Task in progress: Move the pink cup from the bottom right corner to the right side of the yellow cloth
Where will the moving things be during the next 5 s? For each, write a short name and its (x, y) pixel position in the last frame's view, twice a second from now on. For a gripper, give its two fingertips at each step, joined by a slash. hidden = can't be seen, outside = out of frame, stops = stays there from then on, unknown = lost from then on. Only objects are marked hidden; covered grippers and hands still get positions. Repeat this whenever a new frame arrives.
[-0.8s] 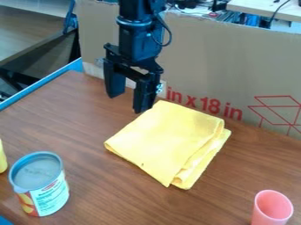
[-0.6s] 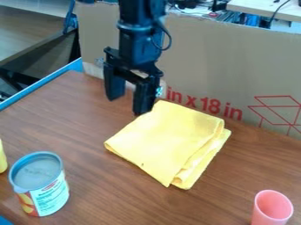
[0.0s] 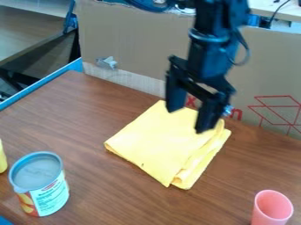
pink cup: (271, 213) (271, 213) (271, 213) (271, 213) (271, 213) (273, 201) (277, 182) (272, 160) (245, 139) (242, 145) (241, 153)
black robot gripper: (176, 110)/(200, 131) (217, 134)/(240, 159) (233, 156)/(255, 185) (242, 172)/(265, 203) (248, 184)/(268, 213) (254, 180)/(270, 200) (259, 166)/(272, 176) (255, 148)/(266, 150) (230, 131)/(241, 132) (228, 137)/(238, 138) (225, 143)/(238, 148)

